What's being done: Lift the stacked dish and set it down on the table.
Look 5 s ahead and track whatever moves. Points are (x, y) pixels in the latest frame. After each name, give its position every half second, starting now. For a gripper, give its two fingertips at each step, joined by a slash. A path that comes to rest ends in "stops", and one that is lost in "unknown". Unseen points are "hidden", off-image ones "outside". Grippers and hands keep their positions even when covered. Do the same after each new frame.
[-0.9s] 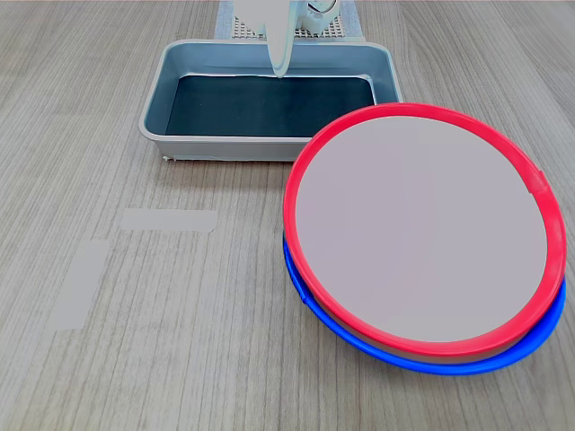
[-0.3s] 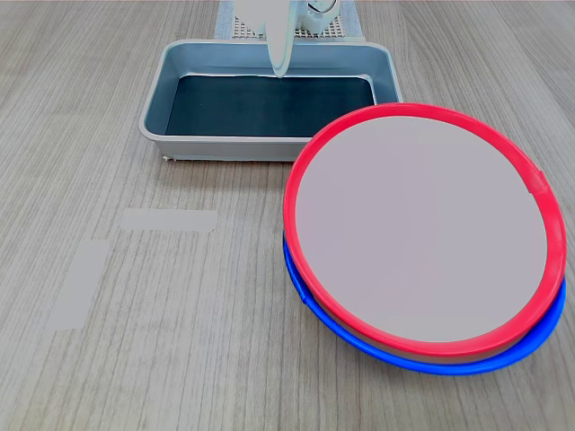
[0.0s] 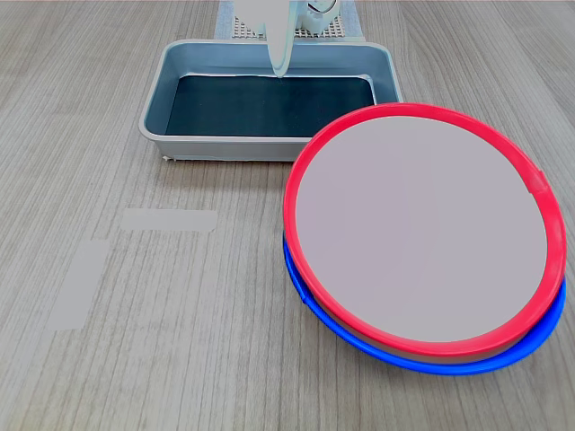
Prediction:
red-rimmed white bowl: (424, 230) (424, 230) (424, 230) (424, 230) (424, 230) (424, 230) (438, 225) (309, 210) (142, 194) (146, 242) (150, 248)
blue-rimmed white bowl: (424, 262) (424, 262) (424, 262) (424, 262) (424, 262) (424, 262) (433, 256) (437, 262) (438, 272) stops
white robot gripper: (280, 76)/(279, 70) (280, 76)/(279, 70) (280, 76)/(279, 70) outside (385, 49)/(413, 41) (377, 108)/(411, 112) (372, 127)/(393, 132) (281, 116)/(288, 121) (168, 102)/(164, 108) (166, 155)/(162, 161) (167, 166)/(164, 171)

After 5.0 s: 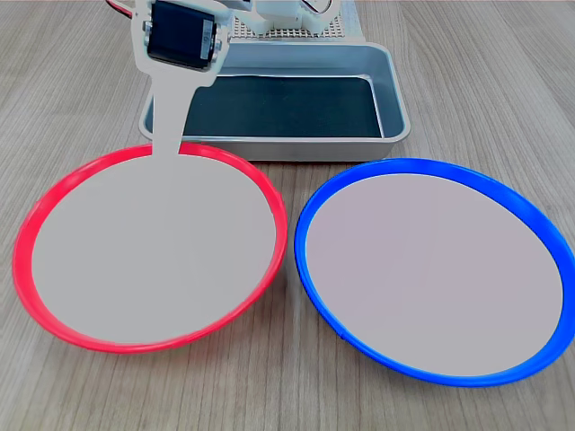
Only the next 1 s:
white robot gripper: (167, 166)/(164, 171) (219, 119)/(217, 118) (272, 72)/(271, 65)

